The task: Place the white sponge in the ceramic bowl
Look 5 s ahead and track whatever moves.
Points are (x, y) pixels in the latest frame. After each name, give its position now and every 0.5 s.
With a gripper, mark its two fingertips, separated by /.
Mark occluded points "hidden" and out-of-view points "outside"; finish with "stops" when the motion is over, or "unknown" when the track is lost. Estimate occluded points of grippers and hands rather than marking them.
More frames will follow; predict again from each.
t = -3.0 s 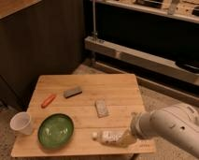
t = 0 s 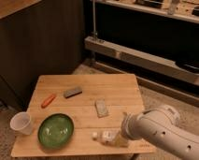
robot's right gripper: (123, 117)/(115, 143) (122, 117)/(114, 144) (120, 117)/(113, 144) (116, 107)/(106, 129) (113, 98)/(103, 116) (114, 96)/(105, 112) (108, 98)/(99, 115) (104, 101)/(96, 117) (103, 101)/(95, 117) (102, 101)/(93, 118) (101, 101)/(91, 117)

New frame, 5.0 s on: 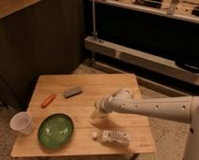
white sponge: (102, 108) (102, 108) (101, 107) (101, 106) (99, 105) (99, 105) (98, 103) (95, 100) (90, 101) (84, 102) (74, 109)
robot's right gripper: (101, 101)/(91, 117) (105, 99)/(96, 114) (107, 100)/(98, 113) (105, 102)/(99, 111) (104, 104)/(100, 110) (102, 105)/(100, 108) (102, 102)/(99, 106) (100, 100)/(97, 104) (97, 98)/(94, 103) (88, 102)/(87, 105) (80, 109)/(78, 112)

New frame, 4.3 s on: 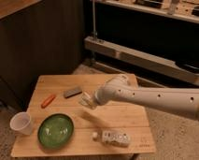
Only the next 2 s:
white sponge: (87, 101) (79, 106) (71, 112) (66, 115) (66, 115)
robot's right gripper: (91, 101)/(89, 104) (83, 106)/(82, 109) (76, 111)/(73, 117) (73, 112)/(68, 122) (71, 112)/(67, 123)

